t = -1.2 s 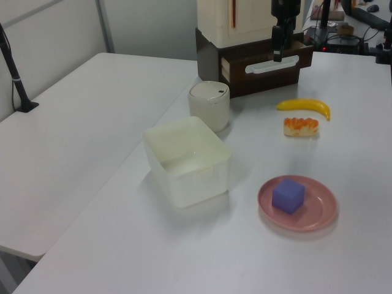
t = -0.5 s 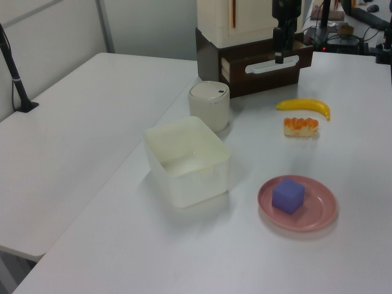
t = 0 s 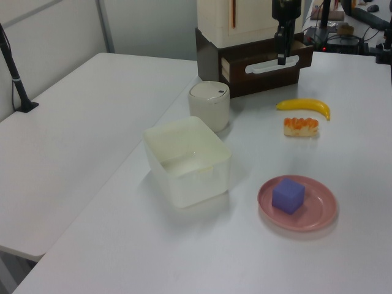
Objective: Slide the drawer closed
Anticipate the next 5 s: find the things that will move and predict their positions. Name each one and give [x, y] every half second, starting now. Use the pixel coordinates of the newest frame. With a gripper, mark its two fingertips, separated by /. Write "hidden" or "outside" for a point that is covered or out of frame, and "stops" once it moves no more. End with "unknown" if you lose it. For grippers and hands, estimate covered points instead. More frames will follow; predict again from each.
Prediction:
dark brown drawer with white handle: [268, 62] [268, 62] [268, 62] [268, 62] [268, 62] [268, 62] [267, 61] [263, 57] [261, 55] stops
gripper: [286, 56]/[282, 64] [284, 62]/[284, 62] [286, 60]/[286, 60] [286, 69]/[286, 70] [281, 80]/[281, 80] [274, 84]/[274, 84] [273, 81]/[272, 81] [272, 73]/[272, 73] [271, 64]/[271, 64] [269, 65]/[269, 65] [257, 81]/[256, 81]

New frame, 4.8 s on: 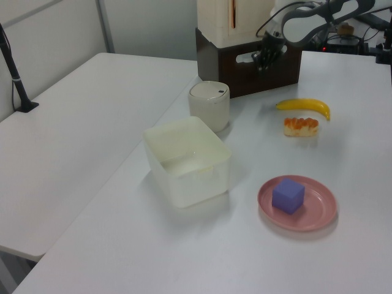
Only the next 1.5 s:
gripper: [260, 74]/[260, 74] [258, 76]/[258, 76] [269, 69]/[268, 70] [280, 52]/[273, 63]

